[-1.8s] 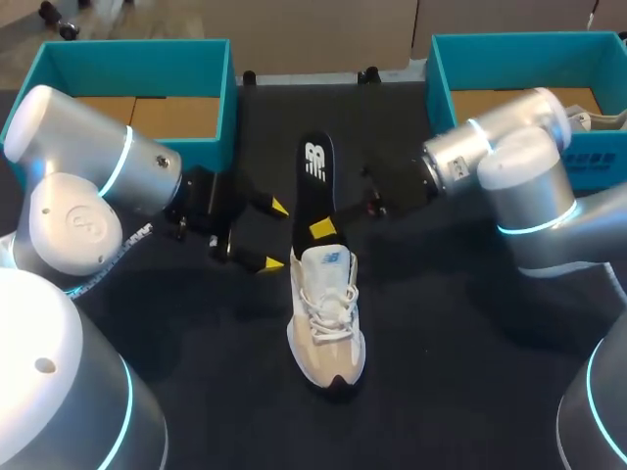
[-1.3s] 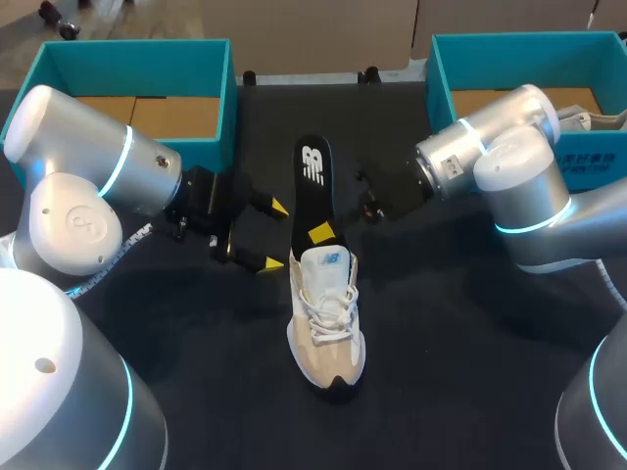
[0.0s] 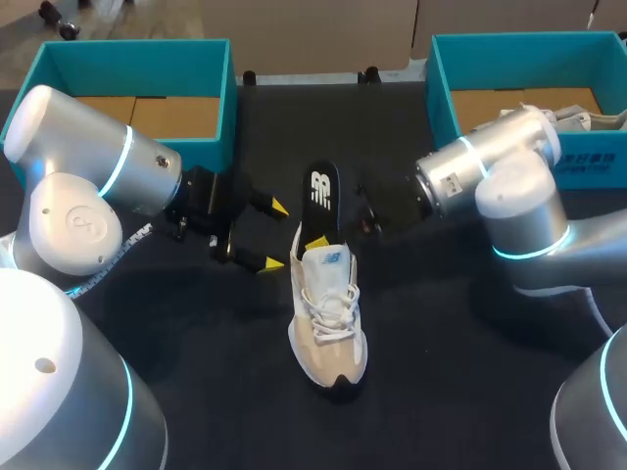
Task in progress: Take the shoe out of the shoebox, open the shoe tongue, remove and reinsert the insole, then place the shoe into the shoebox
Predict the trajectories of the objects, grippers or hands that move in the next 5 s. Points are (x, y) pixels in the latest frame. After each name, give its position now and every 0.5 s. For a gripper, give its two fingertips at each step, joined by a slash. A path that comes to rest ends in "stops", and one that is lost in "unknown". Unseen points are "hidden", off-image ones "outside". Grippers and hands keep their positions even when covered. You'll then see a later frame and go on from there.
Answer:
black insole with white logo: (320, 251) (320, 249) (320, 258) (321, 270) (322, 272) (322, 272) (322, 278) (324, 293) (326, 296) stops
robot's right gripper: (308, 253)/(309, 250) (311, 240)/(311, 238) (310, 250)/(310, 250) (312, 268)/(312, 267) (308, 259)/(308, 258) (312, 248)/(313, 246) (312, 251)/(313, 251) (315, 274)/(315, 274) (312, 268)/(313, 268) (315, 261)/(315, 260) (317, 276)/(317, 276)

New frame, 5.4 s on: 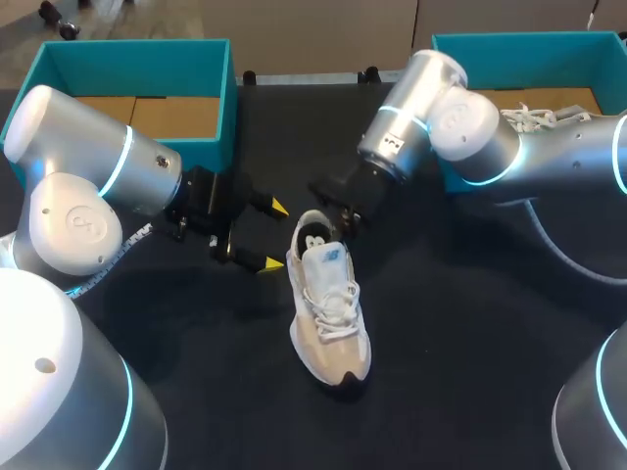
robot's left gripper: (284, 219)/(280, 264) (284, 219)/(280, 264) (284, 219)/(280, 264) (284, 219)/(280, 264) (284, 219)/(280, 264) (284, 219)/(280, 264) (284, 219)/(280, 264) (284, 219)/(280, 264) (284, 219)/(280, 264) (285, 219)/(280, 264) (259, 192)/(246, 237)
robot's right gripper: (313, 279)/(315, 280) (310, 268)/(313, 269) (311, 250)/(314, 248) (309, 233)/(312, 230) (304, 234)/(304, 234) (300, 233)/(302, 231) (294, 209)/(296, 205) (303, 186)/(306, 182) (332, 185)/(335, 184) (342, 184)/(342, 184) (343, 179)/(343, 179)

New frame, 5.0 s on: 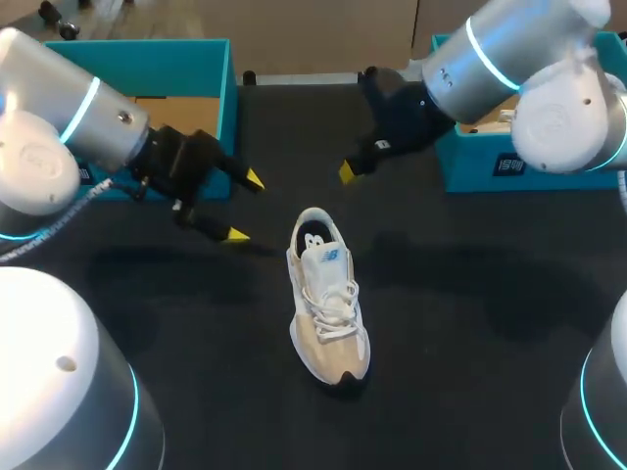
robot's left gripper: (259, 192)/(246, 237) (223, 176)/(213, 222) (212, 172)/(204, 219) stops
robot's right gripper: (343, 179)/(343, 179) (334, 195)/(334, 195) (314, 214)/(314, 214) (310, 226)/(310, 226) (312, 235)/(312, 235) (323, 258)/(323, 258) (323, 273)/(323, 273) (322, 252)/(322, 252) (317, 254)/(317, 254) (320, 252)/(320, 252) (323, 271)/(323, 271)

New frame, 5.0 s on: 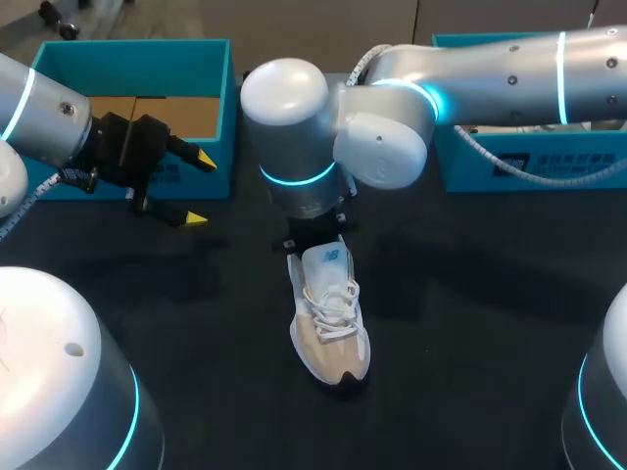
robot's right gripper: (323, 271)/(323, 271) (319, 269)/(319, 269) (323, 264)/(323, 264) (328, 273)/(328, 273) (316, 274)/(344, 269) (298, 276)/(349, 266) (294, 269)/(346, 258) (301, 266)/(342, 258) (320, 268)/(330, 266) (323, 275)/(336, 272) (321, 267)/(328, 266)

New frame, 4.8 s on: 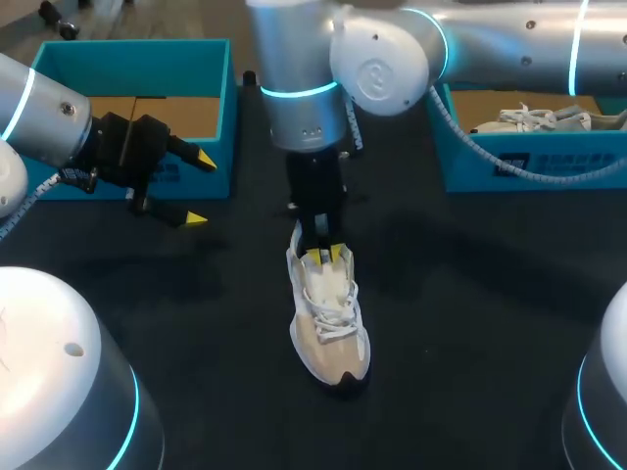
white and beige sneaker: (328, 301) (328, 301) (328, 301) (328, 301) (328, 301) (328, 301) (328, 301) (328, 301) (326, 295) (327, 279) (343, 236)
black insole with white logo: (328, 306) (328, 306) (328, 306) (328, 306) (328, 306) (328, 306) (328, 306) (328, 306) (326, 301) (327, 285) (343, 243)
robot's right gripper: (322, 264)/(331, 262) (320, 262)/(333, 259) (310, 242)/(347, 220) (306, 246)/(346, 213) (316, 235)/(335, 192) (330, 235)/(326, 192) (317, 237)/(313, 195) (317, 241)/(314, 209) (317, 232)/(317, 227) (326, 216)/(325, 210) (340, 164)/(340, 158)

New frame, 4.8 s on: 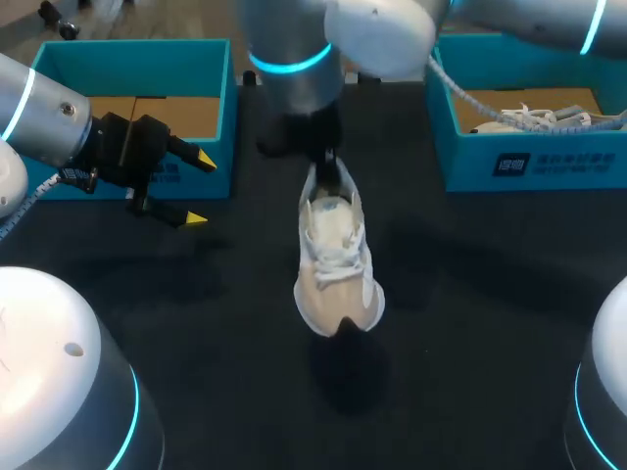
white and beige sneaker: (337, 253) (351, 211) (354, 214) (418, 167) (464, 139) (487, 126) (512, 110) (556, 83) (582, 63) (580, 61) (601, 57)
black insole with white logo: (337, 259) (351, 219) (354, 222) (416, 175) (461, 147) (483, 135) (508, 119) (551, 92) (577, 71) (575, 70) (596, 66)
robot's right gripper: (334, 185)/(333, 179) (354, 137)/(354, 131) (356, 138)/(355, 132) (410, 95)/(409, 89) (468, 65)/(467, 59) (472, 63)/(471, 58) (488, 49)/(487, 43) (537, 27)/(536, 22) (561, 14)/(560, 9) (560, 13)/(559, 8) (586, 2)/outside

